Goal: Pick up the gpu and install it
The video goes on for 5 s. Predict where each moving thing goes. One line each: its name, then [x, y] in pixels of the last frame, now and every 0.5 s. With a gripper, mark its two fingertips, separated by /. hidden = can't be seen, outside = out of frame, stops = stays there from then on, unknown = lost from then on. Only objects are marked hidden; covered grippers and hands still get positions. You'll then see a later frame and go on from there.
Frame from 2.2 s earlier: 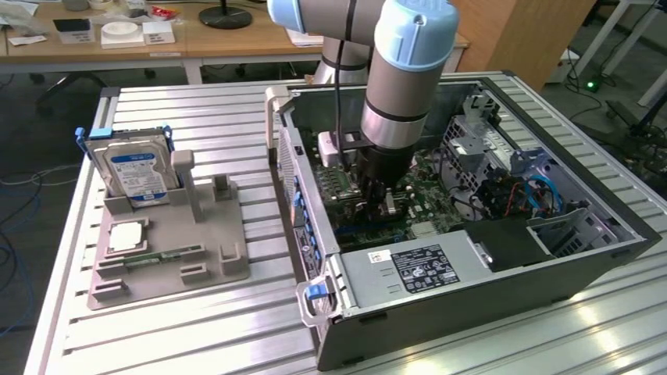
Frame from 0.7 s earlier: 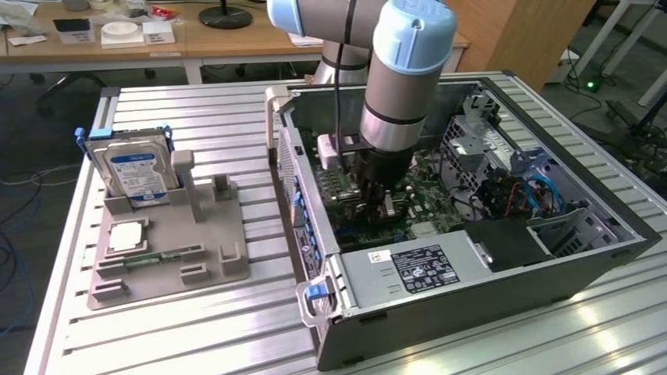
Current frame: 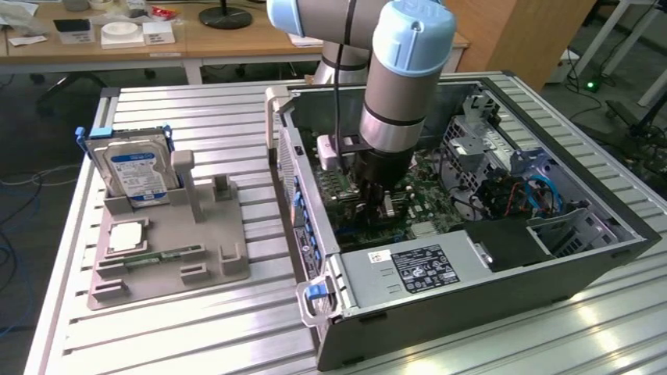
gripper: [364, 215]/[368, 228] [365, 211]/[370, 224] [367, 204]/[372, 217] [369, 199]/[374, 212] [370, 194]/[375, 207] [371, 192]/[376, 205] [372, 196]/[374, 202] stops

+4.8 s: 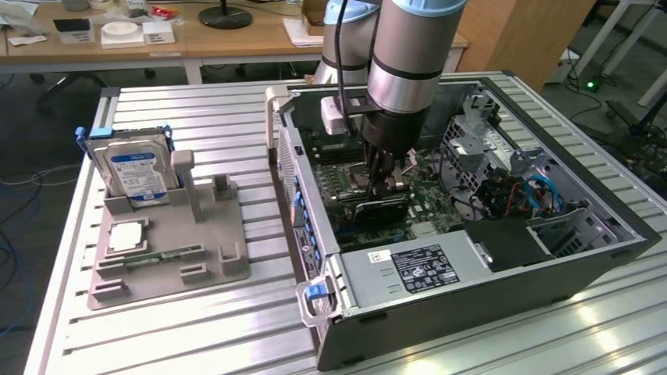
gripper: [373, 199]/[373, 199] [369, 200]/[369, 200] [363, 202]/[363, 202] [354, 203]/[354, 203] [345, 203]/[345, 203] [338, 203]/[338, 203] [332, 201]/[332, 202] [326, 199]/[326, 200] stops

